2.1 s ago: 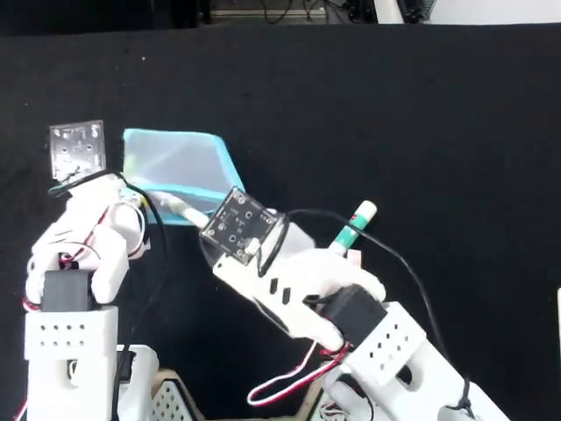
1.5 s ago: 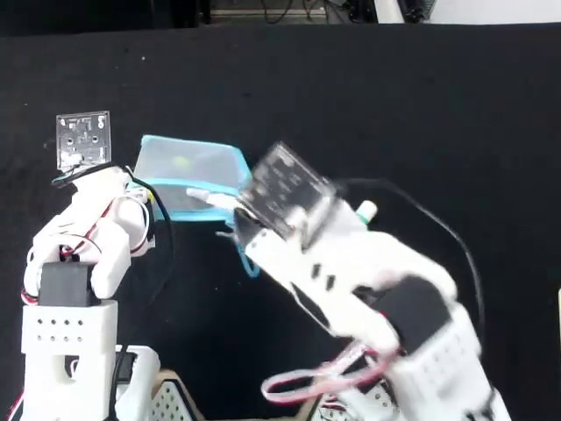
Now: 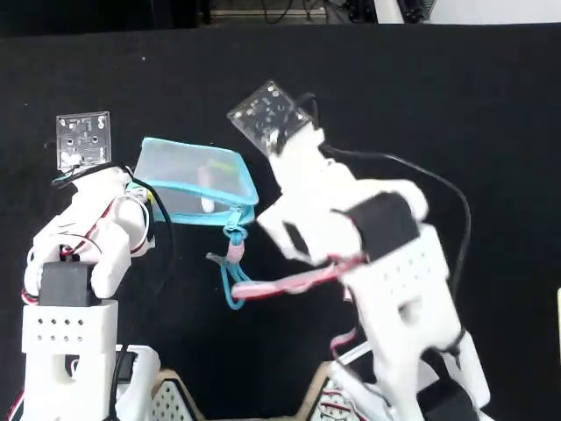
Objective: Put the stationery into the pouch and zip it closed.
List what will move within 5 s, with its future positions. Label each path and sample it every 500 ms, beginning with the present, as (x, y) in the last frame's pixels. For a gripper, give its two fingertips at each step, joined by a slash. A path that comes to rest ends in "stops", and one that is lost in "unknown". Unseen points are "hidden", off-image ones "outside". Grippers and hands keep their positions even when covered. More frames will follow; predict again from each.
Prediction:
green and white glue stick: hidden (352, 230) (352, 230) (353, 227) (353, 222) (354, 218) (357, 217) stops
left gripper: (137, 189)/(142, 191) (139, 195)/(144, 197) (140, 198)/(146, 200) stops
right gripper: (266, 209)/(296, 186) (332, 197)/(369, 190) (346, 208)/(385, 211) (345, 212)/(380, 217) (346, 211)/(373, 214) (347, 210)/(367, 210) (349, 212)/(367, 212) (351, 216)/(369, 214) (348, 212)/(366, 209) (347, 211)/(366, 208) (350, 216)/(368, 213)

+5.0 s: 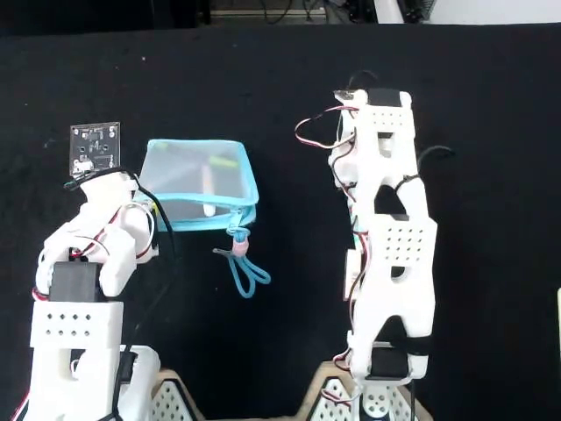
white and pink pen: (208, 189) (209, 189) (209, 189) (209, 189) (209, 188) (209, 186) (209, 185) (209, 189) (199, 189) (190, 188) (190, 188)
green and white glue stick: (359, 218) (354, 211) (354, 189) (293, 186) (262, 197) (241, 201) (221, 204) (216, 210) (190, 210) (164, 198) (164, 198)
right gripper: (350, 216)/(368, 213) (345, 203)/(364, 201) (342, 168)/(364, 165) (266, 177)/(294, 166) (238, 191)/(263, 176) (220, 198)/(242, 181) (202, 205)/(221, 186) (198, 213)/(216, 194) (192, 232)/(209, 209) (192, 245)/(209, 218) (222, 230)/(239, 210)

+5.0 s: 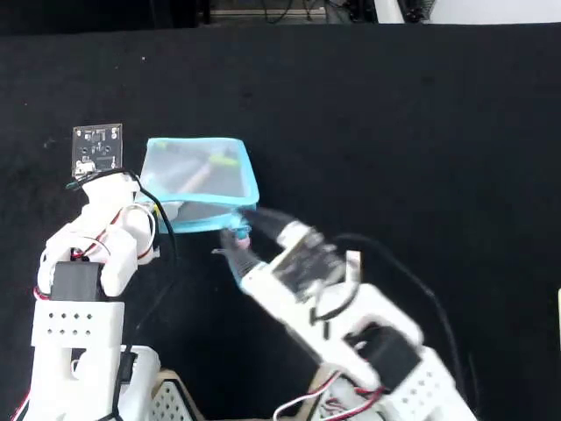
eraser in pink sleeve: (352, 276) hidden (352, 276) (352, 276) (352, 276) (348, 271) (338, 257) hidden (332, 230) hidden hidden
right gripper: (222, 230)/(239, 210) (333, 186)/(352, 176) (339, 215)/(368, 209) (338, 243)/(371, 240) (338, 253)/(368, 253) (337, 252)/(359, 253) (328, 246)/(346, 244) (325, 237)/(346, 232) (321, 231)/(345, 231) (328, 222)/(350, 222) (338, 211)/(357, 209)

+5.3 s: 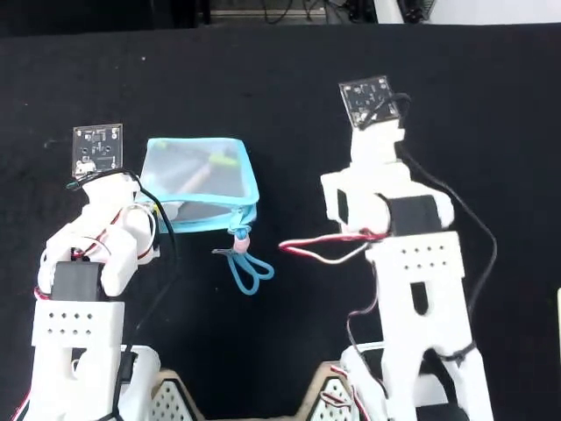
eraser in pink sleeve: hidden (348, 252) (349, 255) (349, 249) (332, 227) (281, 197) (214, 211) (197, 201) (198, 190) (199, 179) (199, 176)
right gripper: (344, 205)/(361, 202) (338, 234)/(356, 229) (337, 245)/(356, 240) (339, 239)/(358, 235) (319, 219)/(337, 213) (261, 195)/(280, 181) (198, 212)/(213, 193) (184, 207)/(199, 189) (190, 215)/(206, 195) (197, 224)/(214, 201) (229, 212)/(257, 189)

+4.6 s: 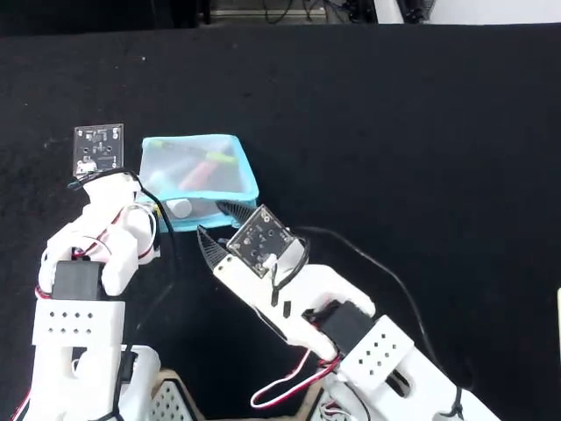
blue mesh zipper pouch: (196, 182) (196, 182) (177, 183) (178, 182) (177, 183) (173, 189) (174, 190) (182, 188) stops
white and pink pen: (188, 182) (188, 182) (170, 182) (170, 182) (169, 182) (167, 187) (167, 188) (177, 186) stops
green and white glue stick: (170, 195) (170, 195) (152, 196) (152, 195) (150, 196) (144, 201) (144, 201) (153, 199) stops
eraser in pink sleeve: (199, 176) (199, 176) (181, 176) (181, 175) (181, 177) (178, 182) (180, 183) (189, 181) stops
yellow-green capped pen: (194, 152) (194, 152) (174, 152) (174, 152) (174, 152) (173, 155) (175, 157) (187, 156) stops
left gripper: (143, 201)/(148, 203) (143, 201)/(148, 203) (124, 199)/(130, 201) (124, 199)/(130, 201) (123, 199)/(128, 201) (117, 198)/(122, 200) (117, 198)/(122, 200) (124, 199)/(129, 201) stops
right gripper: (198, 225)/(216, 203) (237, 209)/(267, 185) (232, 222)/(262, 203) (221, 261)/(251, 223) (210, 245)/(240, 209) (215, 239)/(224, 224) (216, 241)/(225, 225) (216, 243)/(225, 230) (206, 262)/(220, 239) (214, 258)/(234, 229) (209, 253)/(232, 228)

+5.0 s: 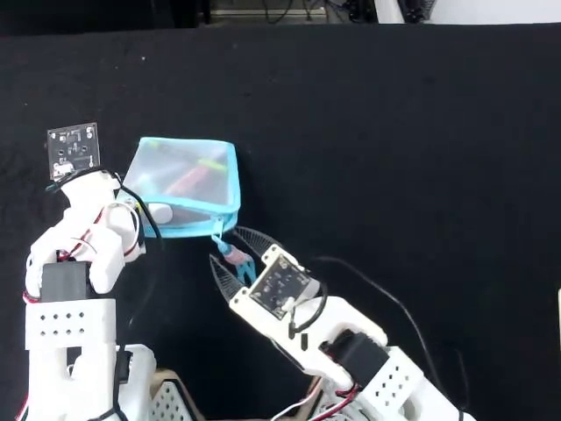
yellow-green capped pen: (187, 156) (185, 155) (185, 154) (182, 155) (176, 155) (172, 155) (172, 155) (172, 155) (172, 155) (173, 156) (180, 158)
left gripper: (124, 199)/(129, 201) (124, 199)/(129, 201) (124, 199)/(129, 201) (121, 196)/(127, 198) (118, 191)/(123, 193) stops
right gripper: (209, 253)/(232, 228) (207, 250)/(225, 233) (221, 234)/(233, 222) (229, 233)/(242, 216) (226, 246)/(247, 220) (225, 252)/(255, 219) (229, 231)/(264, 201) (227, 222)/(259, 195) (228, 225)/(252, 204) (231, 221)/(250, 209) (247, 207)/(262, 196)

